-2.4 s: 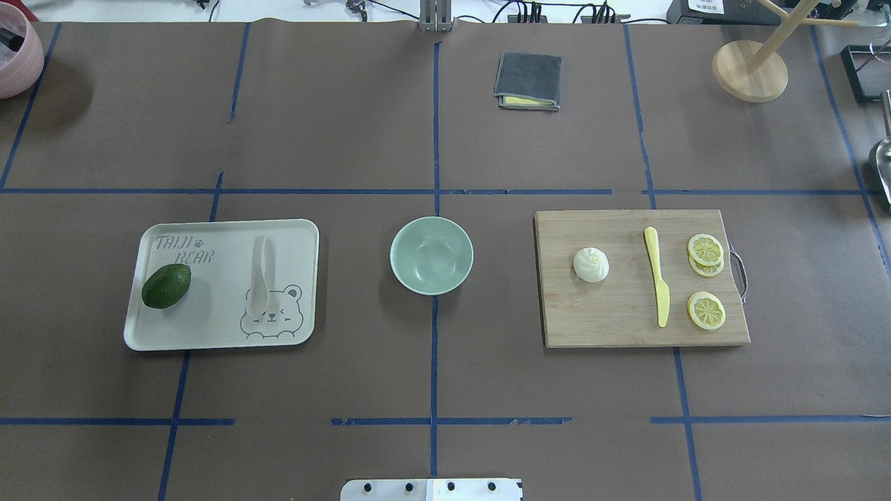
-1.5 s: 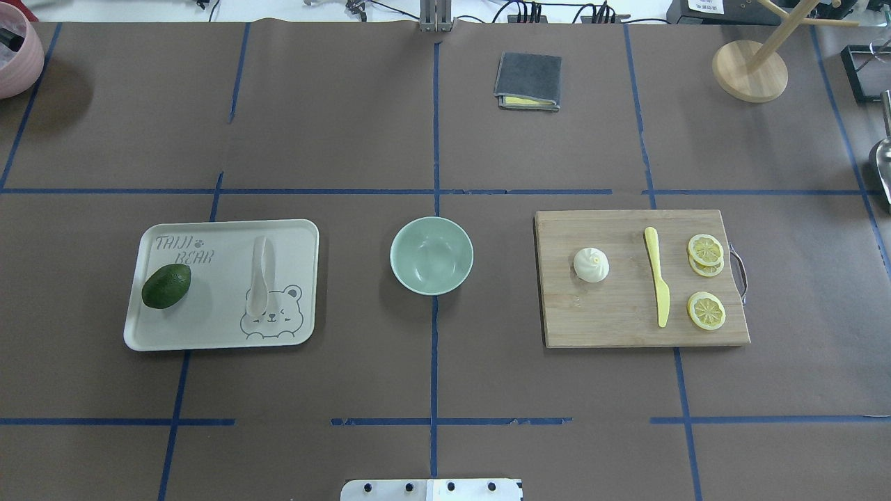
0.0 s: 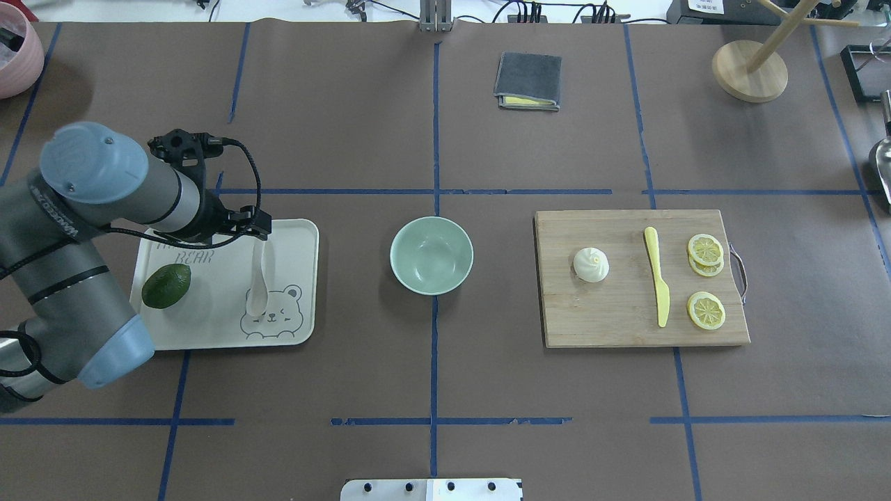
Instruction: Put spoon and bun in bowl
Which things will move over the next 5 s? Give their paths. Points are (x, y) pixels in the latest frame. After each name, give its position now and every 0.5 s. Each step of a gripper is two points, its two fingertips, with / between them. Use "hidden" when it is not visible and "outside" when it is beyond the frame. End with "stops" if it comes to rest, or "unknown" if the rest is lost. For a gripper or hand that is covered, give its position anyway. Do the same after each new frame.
white ceramic spoon: (259, 278) (259, 278) (259, 278) (259, 278) (259, 278) (257, 277) (248, 264) (258, 250) (282, 238) (305, 232) (324, 235)
robot's left gripper: (209, 235)/(260, 232) (229, 259)/(277, 256) (230, 265)/(274, 262) (233, 265)/(272, 263) (239, 266)/(270, 264) (250, 266)/(262, 265) (250, 258)/(259, 258) (243, 230)/(253, 229) (278, 217)/(287, 213) (302, 214)/(311, 210) (316, 217)/(325, 213)
robot's right gripper: outside (864, 133)/outside (837, 137)/outside (820, 138)/(877, 143) (818, 136)/(874, 140) (817, 136)/(874, 140) (785, 145)/(842, 151) (692, 180)/(746, 187) (602, 217)/(654, 223) (571, 249)/(622, 253) (572, 257)/(621, 260)

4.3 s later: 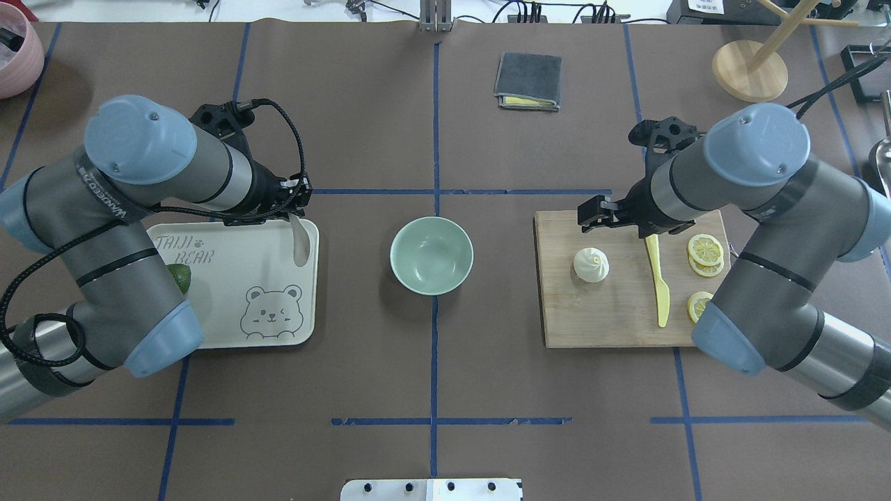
white ceramic spoon: (298, 231) (317, 234) (335, 237) (363, 239) (395, 250) (413, 251) (419, 253) stops
white steamed bun: (590, 264) (590, 264) (590, 264) (590, 264) (593, 250) (594, 242) (593, 240) (572, 233) (491, 242) (454, 248) (442, 251)
robot's left gripper: (297, 214)/(306, 210) (312, 216)/(320, 212) (324, 217)/(333, 213) (348, 221)/(356, 216) (389, 239)/(397, 234) (399, 235)/(407, 230) (396, 233)/(414, 220) (364, 218)/(409, 190) (302, 193)/(355, 173) (258, 177)/(313, 160) (227, 172)/(284, 160)
robot's right gripper: (575, 240)/(627, 244) (570, 256)/(620, 259) (574, 259)/(620, 261) (588, 261)/(599, 261) (591, 245)/(599, 245) (594, 238)/(599, 238) (594, 236)/(599, 237) (564, 224)/(570, 225) (492, 234)/(498, 234) (447, 242)/(454, 243) (427, 235)/(463, 240)

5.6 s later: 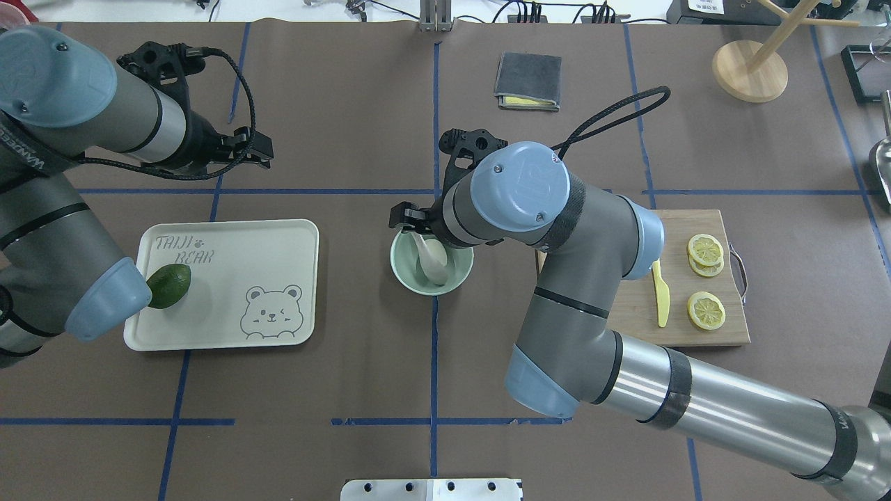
robot's left gripper: (207, 172)/(265, 162) (174, 152)/(233, 146) (97, 123)/(161, 123) outside/(11, 128) outside outside outside outside outside outside outside
robot's right gripper: (409, 227)/(463, 237) (409, 227)/(464, 237) (476, 210)/(533, 216) (589, 180)/(645, 178) (726, 173)/(780, 164) (861, 186)/outside outside outside outside outside outside

